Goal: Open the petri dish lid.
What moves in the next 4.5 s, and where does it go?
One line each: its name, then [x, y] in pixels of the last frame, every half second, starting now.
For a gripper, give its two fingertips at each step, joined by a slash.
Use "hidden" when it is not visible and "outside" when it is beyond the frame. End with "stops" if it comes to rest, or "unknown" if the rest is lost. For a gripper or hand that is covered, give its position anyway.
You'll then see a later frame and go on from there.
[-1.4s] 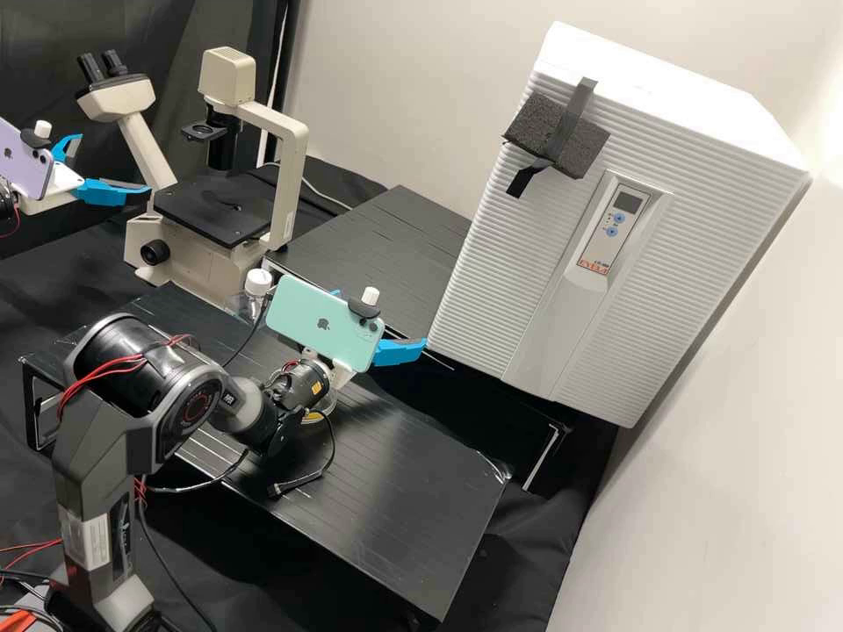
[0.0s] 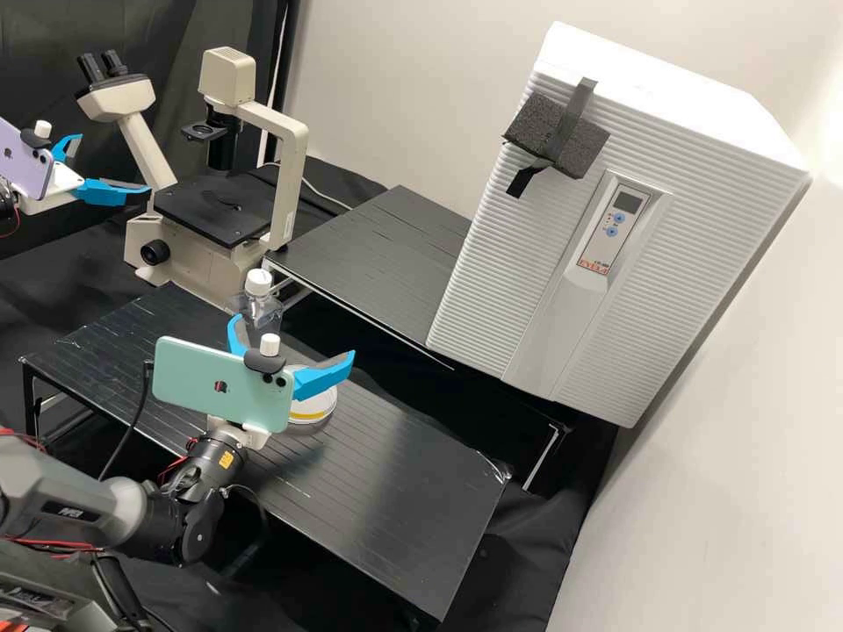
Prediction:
clear petri dish lid: [303, 388] [303, 388] [303, 388] [303, 388] [303, 388] [303, 388] [303, 388] [302, 386] [301, 385] [322, 380]
robot's right gripper: [346, 358]/[244, 321] [353, 387]/[255, 349] [354, 394]/[257, 356] [358, 400]/[260, 363] [357, 398]/[257, 360] [340, 391]/[268, 363] [341, 391]/[269, 363] [342, 390]/[271, 361] [342, 388]/[271, 360] [356, 381]/[284, 350]

